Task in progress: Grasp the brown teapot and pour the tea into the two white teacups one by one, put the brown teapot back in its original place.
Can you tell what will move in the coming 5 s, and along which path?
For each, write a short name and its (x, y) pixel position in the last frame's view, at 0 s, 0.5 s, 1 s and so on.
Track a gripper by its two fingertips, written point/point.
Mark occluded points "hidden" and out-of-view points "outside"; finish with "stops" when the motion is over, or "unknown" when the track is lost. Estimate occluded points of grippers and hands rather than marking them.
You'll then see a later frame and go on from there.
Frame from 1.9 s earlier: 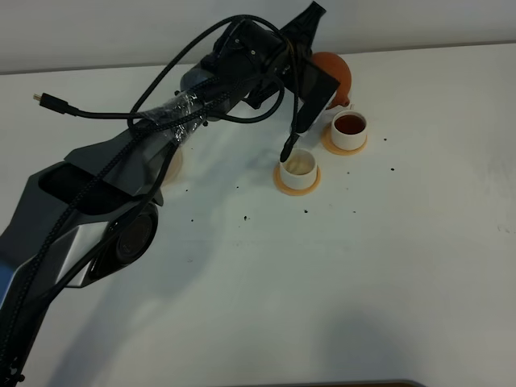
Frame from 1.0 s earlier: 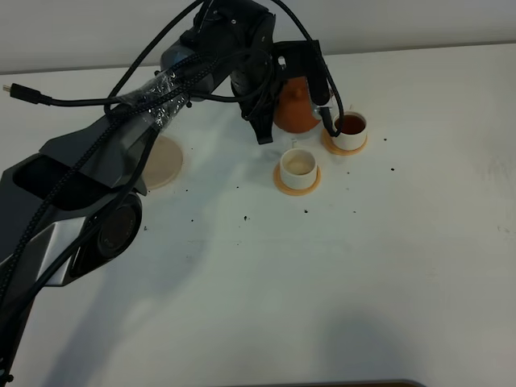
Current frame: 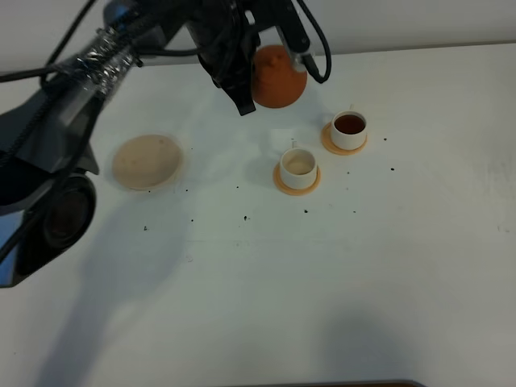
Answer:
brown teapot: (276, 77) (240, 110) (226, 139) (247, 129) (256, 122) (260, 122) (264, 119) (267, 113) (272, 109) (279, 107) (280, 105)
black robot gripper: (236, 79)/(241, 87) (199, 111)/(204, 119) (188, 138)/(192, 146) (211, 125)/(214, 132) (221, 113)/(224, 120) (227, 107)/(230, 114) (233, 101)/(236, 108) (238, 93)/(241, 100) (245, 87)/(248, 93) (253, 83)/(257, 89) (256, 80)/(259, 87)

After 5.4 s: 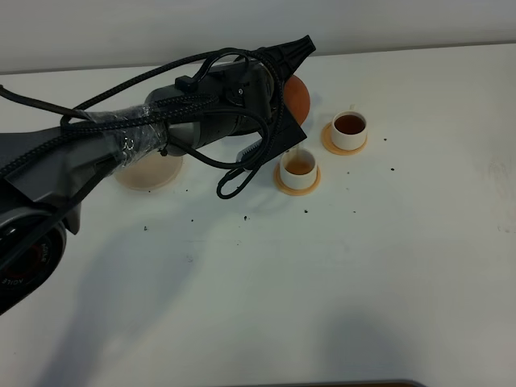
brown teapot: (281, 103) (281, 105) (281, 107) (281, 108) (284, 110) (287, 110) (291, 109) (295, 107) (299, 106) (302, 105) (305, 104)
black robot gripper: (258, 78)/(261, 85) (259, 79)/(263, 86) (261, 80)/(264, 86) (263, 81)/(266, 87) (268, 81)/(271, 88) (272, 81)/(275, 87) (277, 79)/(281, 86) (283, 78)/(286, 84) (287, 76)/(290, 83) (291, 75)/(294, 82) (294, 74)/(297, 81)

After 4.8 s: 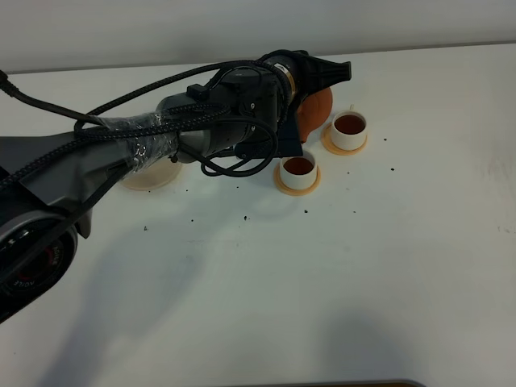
brown teapot: (303, 105) (306, 104) (306, 104) (305, 106) (303, 111) (291, 106) (255, 116) (226, 169) (218, 172) (213, 161) (149, 137)
black robot gripper: (292, 75)/(295, 81) (294, 74)/(298, 81) (294, 74)/(298, 81) (294, 76)/(297, 83) (292, 81)/(296, 87) (274, 78)/(277, 84) (226, 99)/(230, 106) (189, 169)/(193, 176) (181, 183)/(188, 189) (181, 180)/(189, 184) (123, 164)/(133, 167)

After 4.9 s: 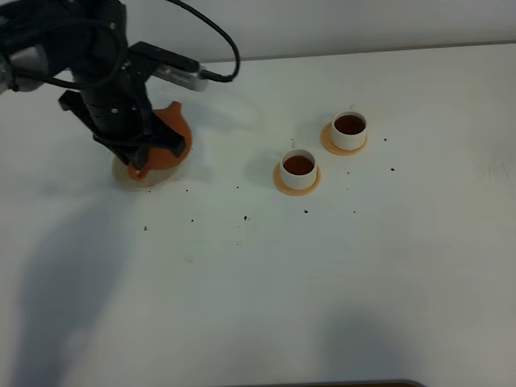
brown teapot: (160, 140) (119, 129) (148, 141) (149, 150) stops
black robot gripper: (132, 166)/(142, 169) (98, 158)/(109, 159) (131, 169)/(142, 171) (132, 178)/(143, 179) (123, 185)/(141, 185) outside outside outside outside outside outside

